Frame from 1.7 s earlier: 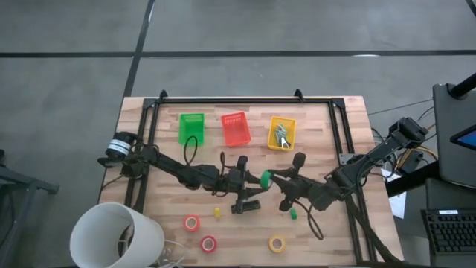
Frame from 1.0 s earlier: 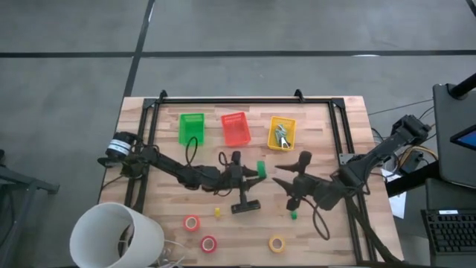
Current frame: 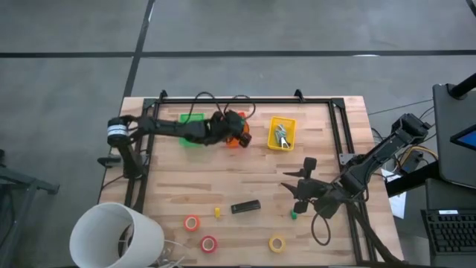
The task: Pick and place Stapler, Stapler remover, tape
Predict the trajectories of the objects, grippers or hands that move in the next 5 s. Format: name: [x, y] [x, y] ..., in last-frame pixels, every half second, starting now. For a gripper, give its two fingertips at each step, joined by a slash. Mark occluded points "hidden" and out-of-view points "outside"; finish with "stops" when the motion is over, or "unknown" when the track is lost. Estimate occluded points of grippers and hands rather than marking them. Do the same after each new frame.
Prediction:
yellow tape roll: [277, 243] [277, 243] [277, 243] [277, 243] [277, 243] [277, 243] [277, 243] [277, 243] [278, 242] [278, 238] [277, 222]
robot's left gripper: [241, 124]/[243, 125] [237, 119]/[239, 121] [238, 125]/[240, 126] [237, 128]/[239, 130] [236, 126]/[240, 128] [242, 125]/[248, 130] [268, 154]/[272, 162] [273, 171]/[275, 181] [273, 171]/[275, 181] [273, 171]/[275, 182] [274, 184]/[274, 196]
robot's right gripper: [281, 182]/[283, 174] [282, 182]/[283, 174] [282, 182]/[283, 175] [282, 181]/[283, 175] [282, 181]/[283, 175] [282, 190]/[283, 183] [282, 222]/[280, 213] [277, 243]/[274, 232] [278, 238]/[275, 229] [277, 234]/[276, 232] [278, 220]/[277, 219]

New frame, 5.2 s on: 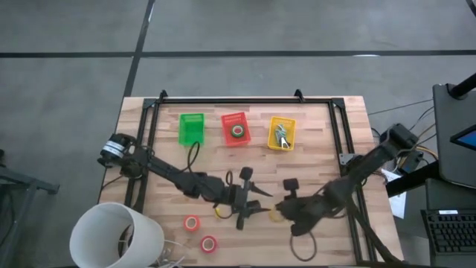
yellow tape roll: [277, 215] [282, 204] [284, 199] [277, 198] [272, 191] [268, 181] [262, 166] [250, 136] hidden hidden [236, 121]
robot's left gripper: [272, 194]/[271, 207] [271, 193]/[270, 206] [272, 191]/[271, 204] [273, 195]/[271, 208] [273, 192]/[272, 204] [273, 196]/[272, 199] [264, 165]/[265, 167] [247, 132]/[249, 133] [237, 118]/[239, 119] [238, 125]/[240, 126] [238, 126]/[240, 127]
robot's right gripper: [277, 209]/[277, 208] [288, 190]/[288, 190] [286, 197]/[286, 196] [281, 190]/[281, 189] [276, 190]/[276, 189] [275, 191]/[276, 186] [283, 193]/[286, 182] [286, 190]/[288, 182] stops

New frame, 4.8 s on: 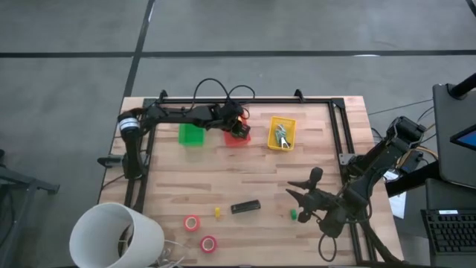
dark red tape roll: [208, 243] [208, 243] [208, 243] [208, 243] [208, 243] [208, 243] [208, 243] [208, 245] [213, 242] [230, 215] [239, 165]
robot's left gripper: [238, 124]/[240, 125] [235, 124]/[240, 126] [243, 139]/[248, 145] [242, 176]/[244, 185] [229, 207]/[230, 217] [213, 221]/[213, 230] [213, 230]/[212, 240] [211, 235]/[210, 245] [213, 237]/[212, 240] [233, 216]/[234, 220] [233, 151]/[235, 153]

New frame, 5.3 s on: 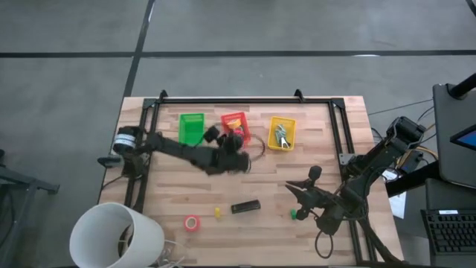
robot's left gripper: [233, 131]/[235, 133] [235, 125]/[237, 126] [234, 126]/[237, 128] [235, 127]/[237, 129] [233, 128]/[237, 132] [235, 129]/[243, 135] [236, 145]/[243, 153] [230, 173]/[233, 183] [212, 201]/[215, 211] [189, 209]/[192, 220] [190, 210]/[193, 220]

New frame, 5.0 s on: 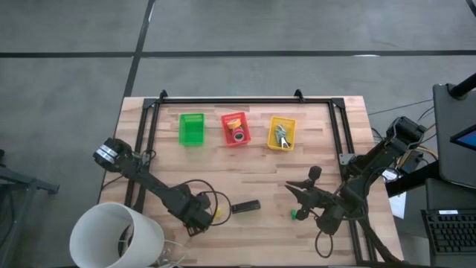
orange-red tape roll: [191, 223] [191, 223] hidden hidden [203, 204] [209, 191] [217, 175] [225, 159] [230, 144] [234, 133] [236, 132]
robot's left gripper: [190, 210]/[193, 220] [188, 212]/[191, 222] [188, 209]/[191, 219] [191, 208]/[193, 214] [194, 204]/[195, 206] [200, 194]/[200, 196] [213, 175]/[214, 177] [220, 155]/[223, 157] [222, 133]/[225, 134] [229, 125]/[232, 126] [232, 128]/[234, 129]

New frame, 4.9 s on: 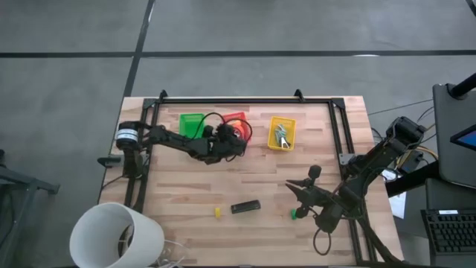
robot's left gripper: [231, 128]/[234, 129] [233, 130]/[235, 131] [231, 129]/[238, 132] [240, 140]/[248, 145] [251, 164]/[256, 173] [254, 193]/[256, 203] [249, 198]/[250, 208] [245, 202]/[247, 212] [243, 203]/[245, 213] [241, 202]/[243, 211] [241, 200]/[243, 206]
robot's right gripper: [286, 183]/[287, 181] [286, 183]/[287, 181] [286, 182]/[287, 180] [287, 187]/[287, 185] [287, 195]/[288, 193] [294, 188]/[295, 183] [301, 177]/[301, 177] [303, 172]/[303, 172] stops

